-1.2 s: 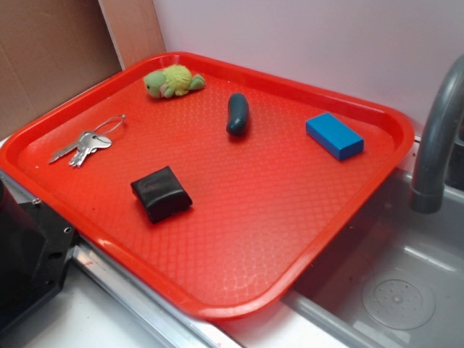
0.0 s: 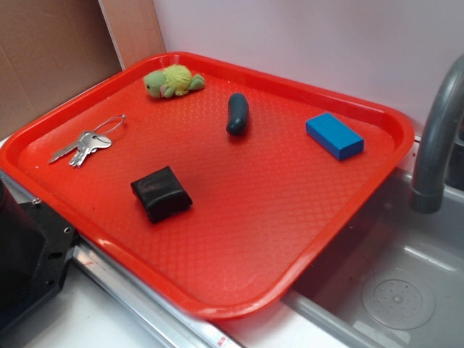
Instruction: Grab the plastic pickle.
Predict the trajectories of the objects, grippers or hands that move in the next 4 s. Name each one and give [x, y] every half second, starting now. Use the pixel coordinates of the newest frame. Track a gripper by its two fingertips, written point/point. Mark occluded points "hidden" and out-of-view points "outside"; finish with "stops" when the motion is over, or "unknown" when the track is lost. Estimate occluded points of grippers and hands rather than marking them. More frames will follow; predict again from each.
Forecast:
dark green plastic pickle: [238, 115] [238, 115] [238, 115] [238, 115] [229, 114] [220, 111] [216, 100] [212, 89] [194, 46]
robot's right gripper: outside [179, 6]/[245, 17] [183, 6]/[248, 16] [215, 30]/[273, 41] [206, 93]/[256, 112] [191, 104]/[237, 122] [199, 108]/[224, 119] [206, 92]/[233, 102] outside

